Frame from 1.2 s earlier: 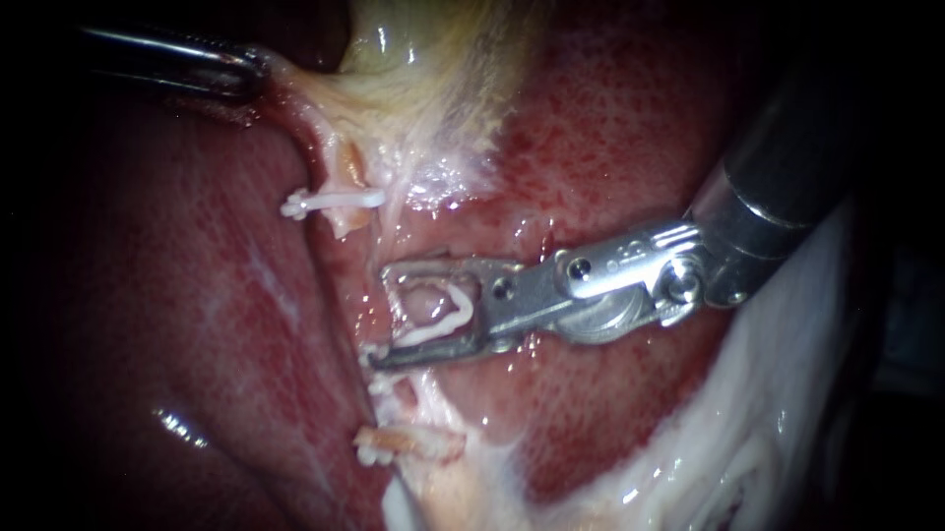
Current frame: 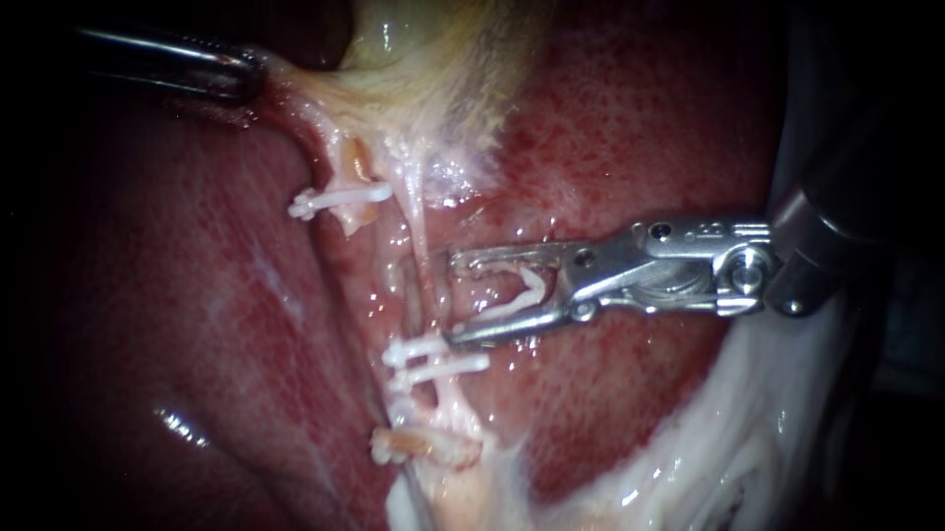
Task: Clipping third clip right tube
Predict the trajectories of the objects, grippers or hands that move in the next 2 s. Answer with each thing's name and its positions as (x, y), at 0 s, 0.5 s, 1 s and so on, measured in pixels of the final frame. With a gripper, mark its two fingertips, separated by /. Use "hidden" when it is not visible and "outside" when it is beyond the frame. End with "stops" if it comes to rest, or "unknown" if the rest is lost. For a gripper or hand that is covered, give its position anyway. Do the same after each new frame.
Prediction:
white surgical clip: (503, 292) (459, 292) (433, 304) (435, 301) (429, 295)
right clip applier: (450, 261)/(449, 336) (403, 264)/(402, 332) (378, 276)/(375, 347) (369, 276)/(376, 345) (361, 279)/(367, 330)

